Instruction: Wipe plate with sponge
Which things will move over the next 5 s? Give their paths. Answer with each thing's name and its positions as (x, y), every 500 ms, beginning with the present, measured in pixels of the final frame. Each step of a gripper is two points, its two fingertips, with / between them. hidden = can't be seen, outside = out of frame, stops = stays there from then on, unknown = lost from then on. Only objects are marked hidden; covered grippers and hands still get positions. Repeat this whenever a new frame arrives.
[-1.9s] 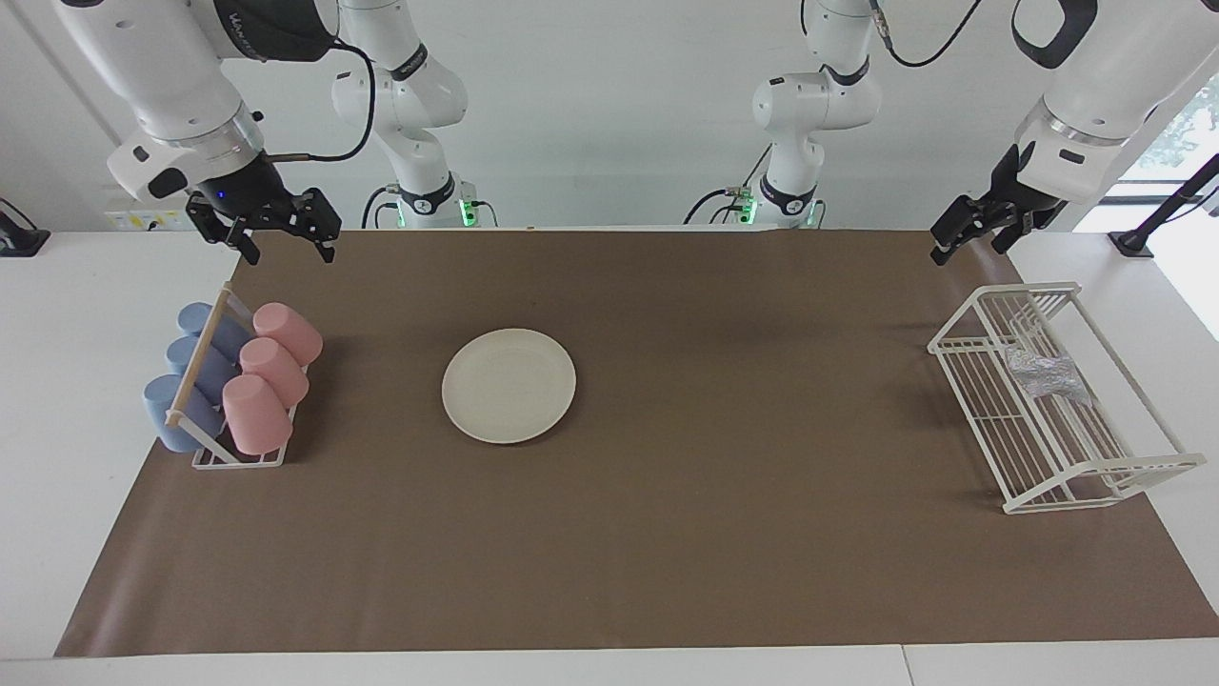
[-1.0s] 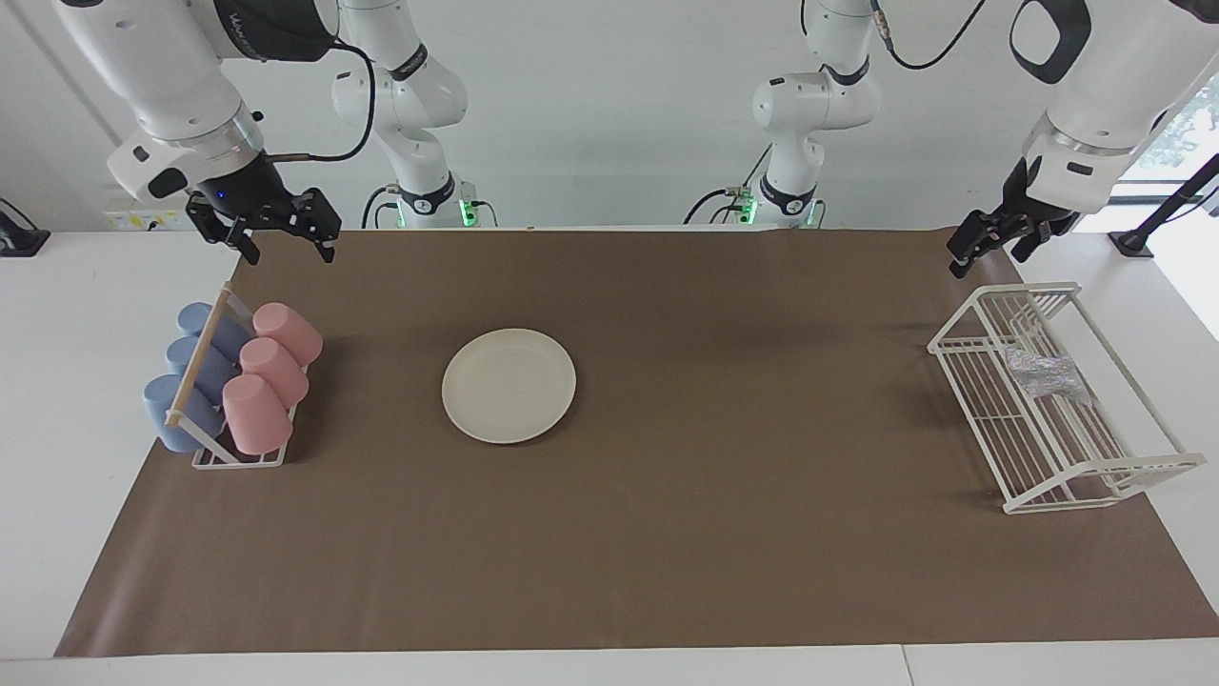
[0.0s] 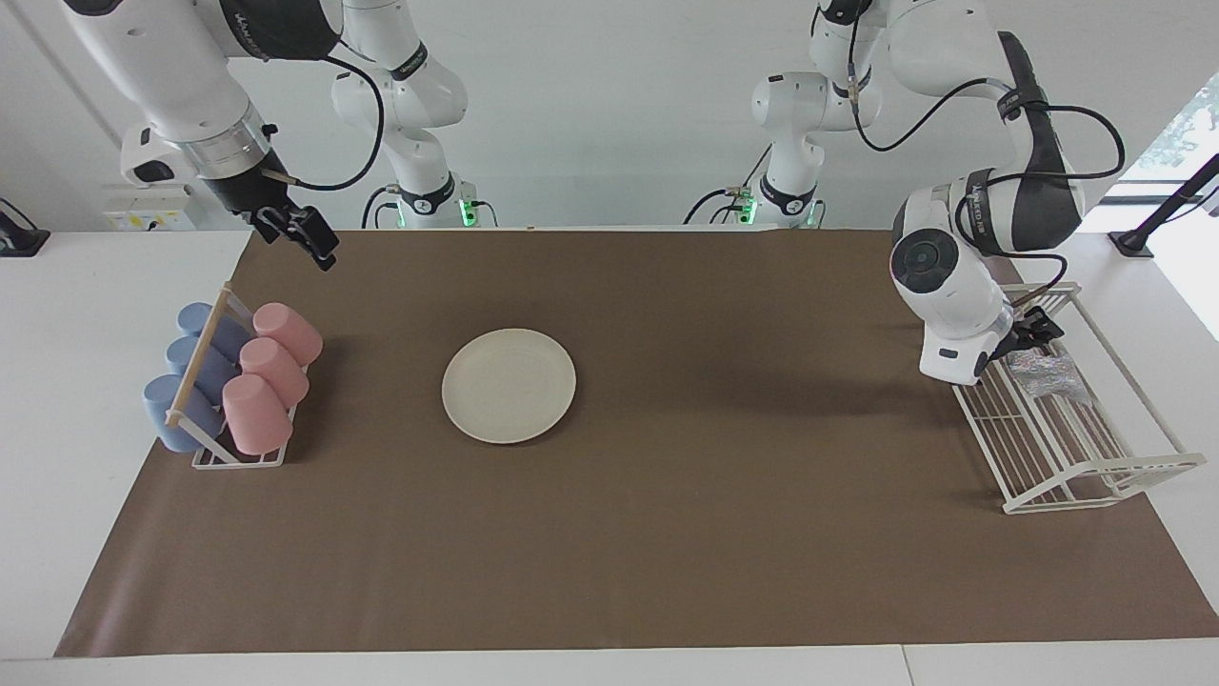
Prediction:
silver mesh sponge: (1046, 375) (1046, 375) (1051, 375) (1062, 382) (985, 331) (927, 284) (826, 260) (720, 240) (644, 242) (632, 242) (632, 242)
robot's left gripper: (981, 377)/(1043, 349) (998, 386)/(1059, 357) (1020, 381)/(1043, 371) (1044, 376)/(1046, 374) (992, 324)/(994, 323) (948, 269)/(949, 269) (843, 242)/(843, 243) (742, 228)/(742, 229) (669, 229)/(669, 230) (659, 228)/(658, 230) (659, 230)/(659, 231)
robot's right gripper: (274, 240)/(327, 265) (312, 221)/(342, 262) (331, 218)/(352, 263) (376, 223)/(392, 269) (450, 215)/(463, 261) (475, 217)/(489, 262) (486, 214)/(503, 258) (492, 216)/(507, 259) (557, 213)/(564, 254) (596, 213)/(605, 255) (618, 211)/(627, 253)

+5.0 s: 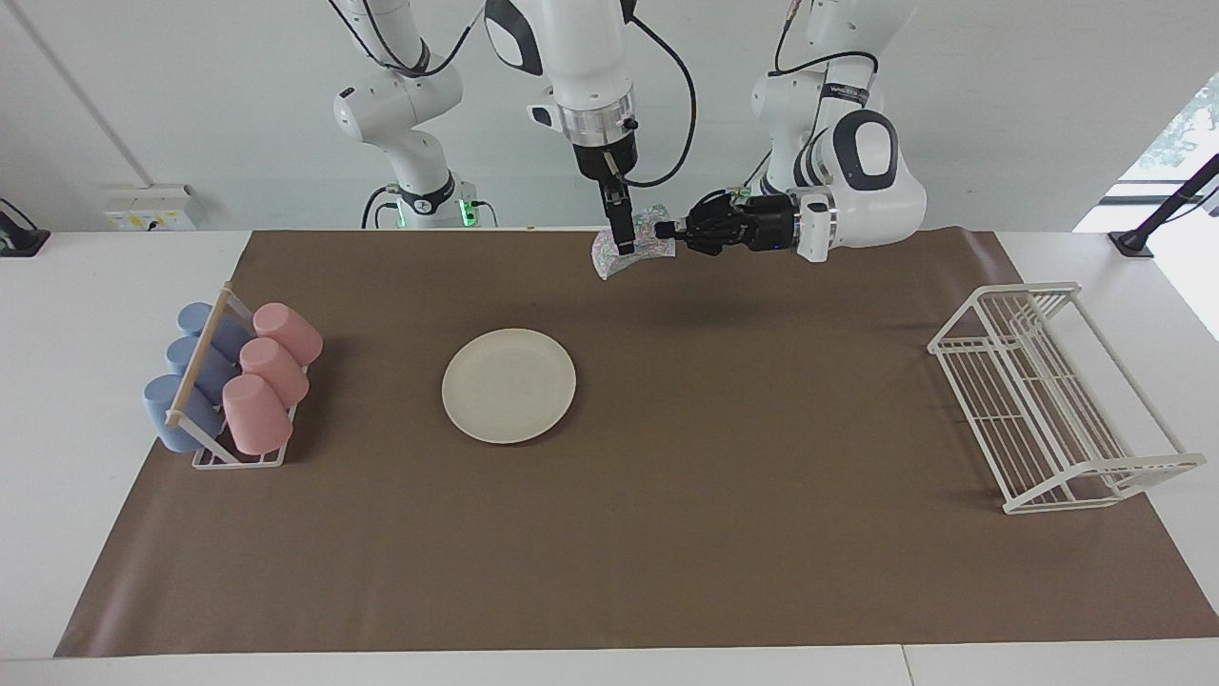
silver mesh sponge: (632, 242) (632, 242) (632, 242) (634, 242) (634, 242) (631, 246) (596, 336) (566, 369) (556, 376) (532, 385) (496, 395)
robot's left gripper: (659, 230)/(659, 231) (659, 231)/(659, 232) (659, 230)/(659, 232) (658, 230)/(658, 231) (658, 227)/(657, 232) (696, 226)/(697, 250) (757, 243)/(772, 260) (849, 267)/(887, 274) (913, 255)/(971, 253) (931, 232)/(995, 229) (924, 262)/(987, 258)
robot's right gripper: (618, 211)/(627, 253) (621, 214)/(630, 256) (623, 223)/(630, 255) (626, 240)/(628, 246) (627, 242)/(627, 245) (623, 251)/(624, 254) (584, 345)/(584, 348) (560, 371)/(560, 374) (550, 377)/(551, 380) (522, 387)/(523, 390) (486, 398)/(488, 401)

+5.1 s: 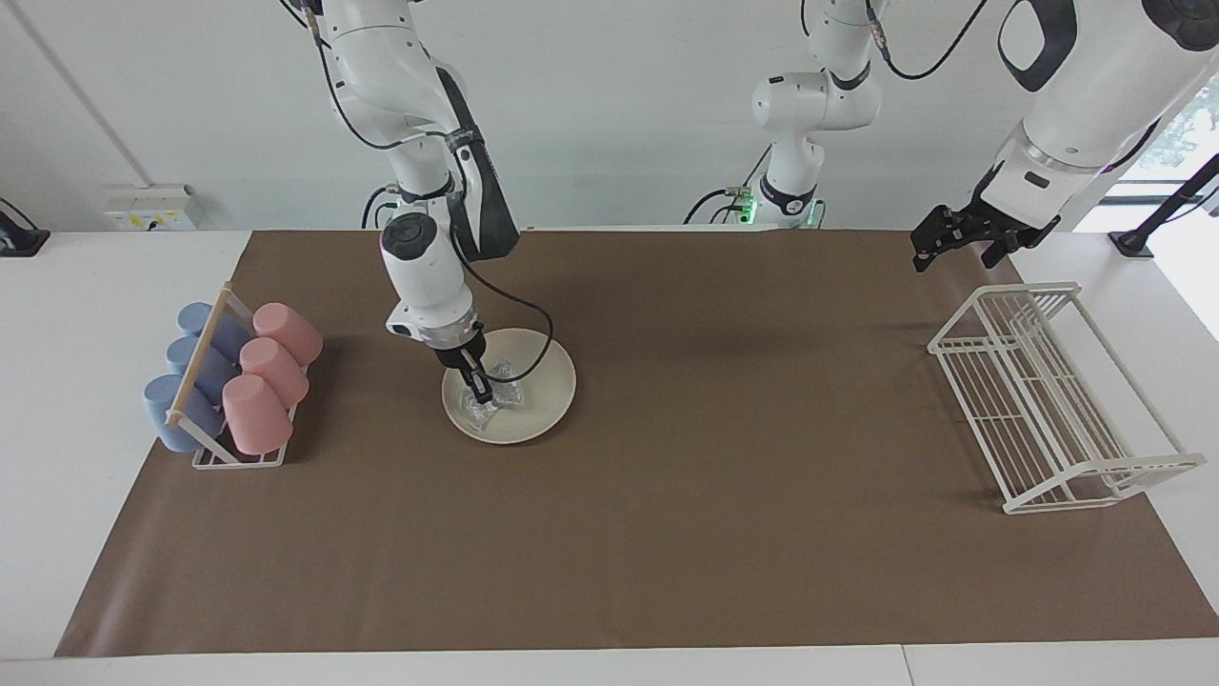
silver mesh sponge: (491, 396) (534, 382) (532, 384) (502, 394) (528, 381) (555, 356) (563, 284) (603, 255) (631, 253) stops
robot's left gripper: (922, 264)/(986, 261) (920, 266)/(984, 263) (921, 266)/(985, 263) (921, 264)/(985, 261) (918, 253)/(979, 251) (917, 254)/(978, 251) (919, 254)/(979, 251) (870, 248)/(918, 247) (748, 236)/(768, 252) (668, 212)/(680, 241) (639, 218)/(652, 245)
robot's right gripper: (484, 399)/(485, 401) (521, 385)/(522, 387) (516, 389)/(517, 391) (492, 397)/(493, 399) (539, 378)/(540, 380) (546, 374)/(547, 377) (555, 285)/(556, 288) (597, 251)/(597, 255) (626, 255)/(627, 259) stops

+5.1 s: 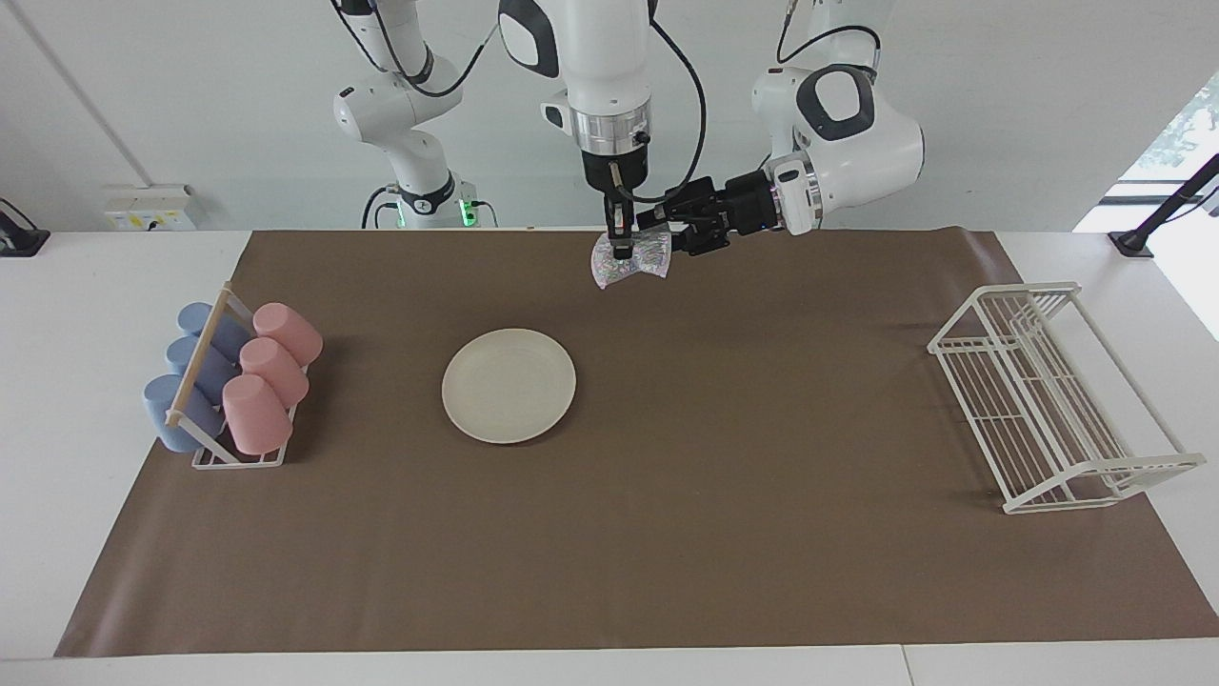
silver mesh sponge: (630, 255) (630, 255) (630, 255) (630, 257) (632, 260) (641, 267) (683, 291) (714, 297) (848, 290) (967, 277) (1017, 294)
robot's left gripper: (640, 220)/(653, 246) (653, 225)/(663, 248) (652, 225)/(662, 247) (652, 236)/(652, 238) (652, 236)/(652, 238) (657, 241)/(658, 243) (695, 269)/(697, 270) (746, 275)/(749, 275) (834, 266)/(838, 265) (950, 255)/(953, 253) (1003, 283)/(1006, 281)
robot's right gripper: (624, 255)/(624, 258) (624, 255)/(624, 258) (624, 255)/(624, 258) (624, 256)/(624, 260) (612, 246)/(615, 270) (515, 235)/(551, 271) (414, 240)/(462, 271) (343, 258)/(406, 268) (288, 266)/(355, 265) stops

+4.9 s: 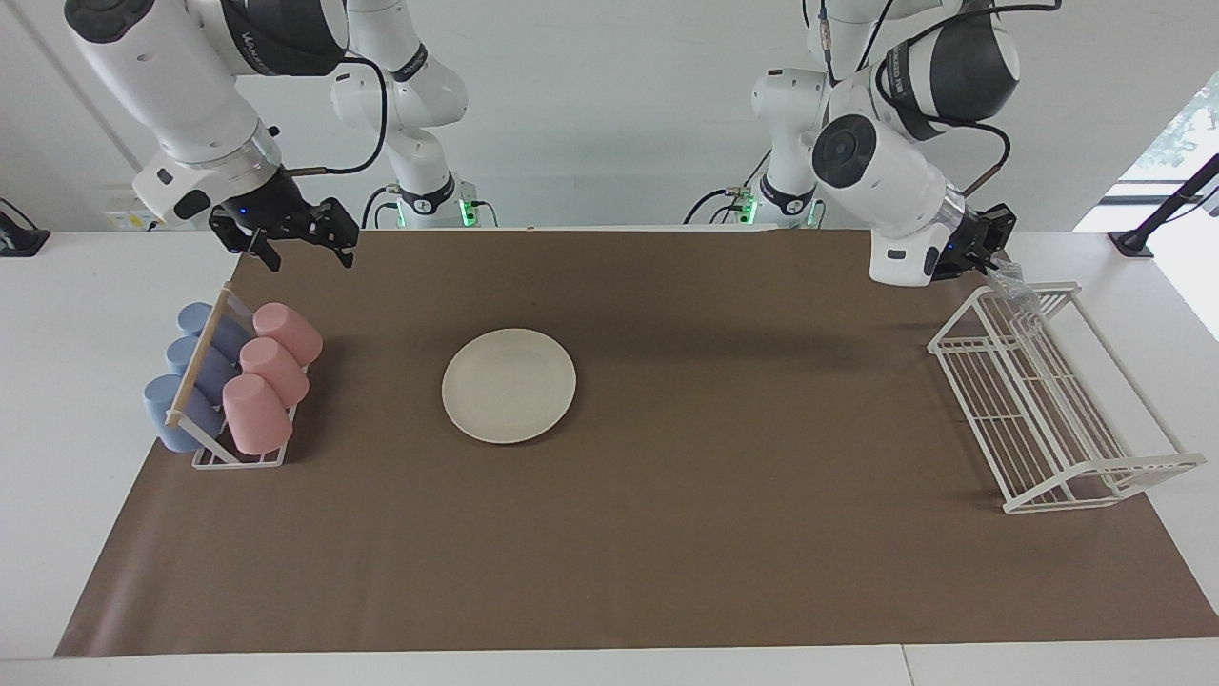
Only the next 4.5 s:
silver mesh sponge: (1013, 292) (1038, 313) (1030, 351) stops
robot's left gripper: (1000, 280)/(1003, 278) (1008, 319)/(1011, 317) (1008, 343)/(1011, 341) (1009, 348)/(1012, 347) (990, 362)/(1030, 334) (979, 366)/(1030, 331) (977, 341)/(1038, 304) (957, 275)/(1018, 253) (910, 226)/(967, 215) (905, 256)/(961, 246)
robot's right gripper: (281, 266)/(348, 263) (269, 267)/(337, 263) (258, 264)/(327, 261) (243, 262)/(313, 260) stops

